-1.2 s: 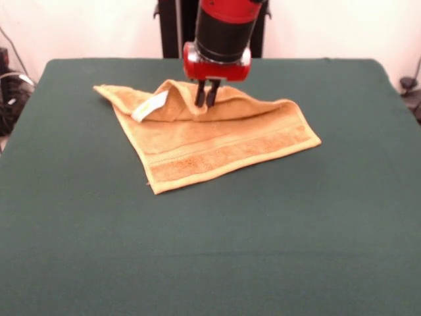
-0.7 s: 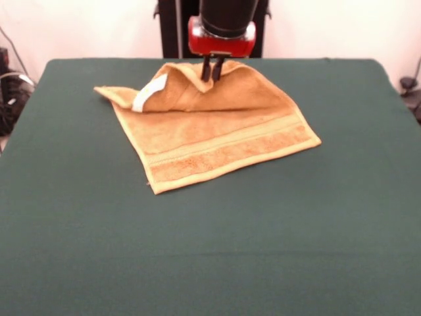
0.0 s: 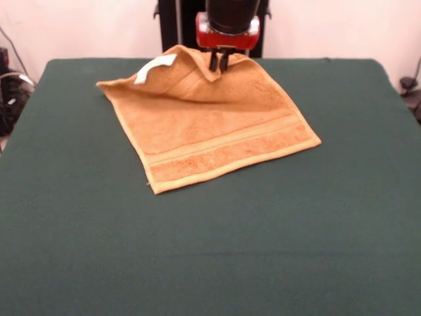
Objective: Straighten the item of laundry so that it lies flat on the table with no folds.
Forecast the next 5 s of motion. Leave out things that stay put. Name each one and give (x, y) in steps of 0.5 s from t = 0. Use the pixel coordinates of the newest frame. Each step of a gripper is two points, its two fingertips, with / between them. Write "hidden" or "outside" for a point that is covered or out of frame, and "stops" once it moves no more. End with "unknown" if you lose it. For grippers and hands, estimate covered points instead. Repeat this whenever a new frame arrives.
gripper: (220, 71)/(220, 71) (224, 67)/(224, 67) (227, 63)/(227, 63) (223, 62)/(223, 62) (222, 71)/(222, 71) (222, 84)/(222, 84) (225, 80)/(225, 80) (226, 74)/(226, 74) (229, 80)/(229, 80) (233, 82)/(227, 81) (240, 80)/(220, 77)

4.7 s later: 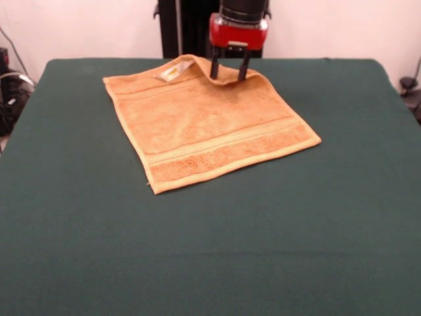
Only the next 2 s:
gripper: (240, 81)/(220, 79) (240, 80)/(220, 78) (239, 72)/(220, 69) (245, 43)/(226, 40) (252, 14)/(234, 12)

